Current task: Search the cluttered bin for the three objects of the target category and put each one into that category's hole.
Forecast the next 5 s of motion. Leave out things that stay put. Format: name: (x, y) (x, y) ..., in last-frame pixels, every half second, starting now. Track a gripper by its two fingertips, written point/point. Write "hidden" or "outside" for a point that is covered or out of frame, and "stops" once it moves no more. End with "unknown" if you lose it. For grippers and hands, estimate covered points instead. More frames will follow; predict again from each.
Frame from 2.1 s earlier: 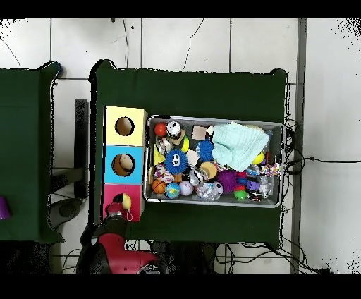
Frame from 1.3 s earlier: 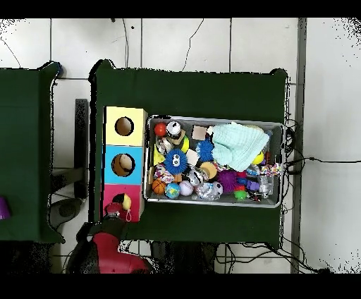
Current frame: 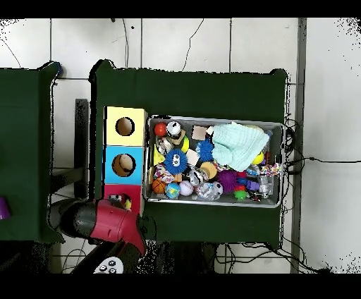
robot gripper: (117, 200)/(124, 201) (116, 199)/(122, 200) (112, 198)/(118, 200) (111, 199)/(118, 200) (112, 198)/(118, 200) (112, 198)/(118, 199) (111, 197)/(117, 199) stops

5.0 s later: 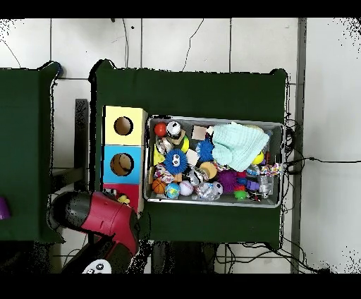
robot gripper: (112, 195)/(118, 196) (112, 195)/(118, 196) (112, 195)/(118, 197) (112, 196)/(118, 198) (106, 199)/(112, 201) (110, 205)/(117, 206) (110, 206)/(117, 208) (110, 206)/(117, 208) (112, 205)/(119, 206) (129, 208)/(136, 210) (134, 214)/(141, 216)

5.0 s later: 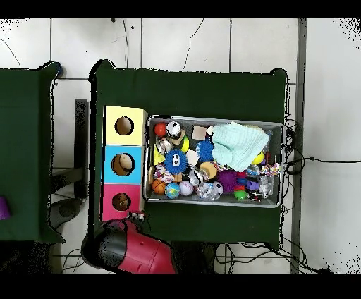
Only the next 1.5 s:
robot gripper: (134, 214)/(141, 216) (145, 217)/(152, 218) (167, 218)/(174, 218) (188, 217)/(195, 217)

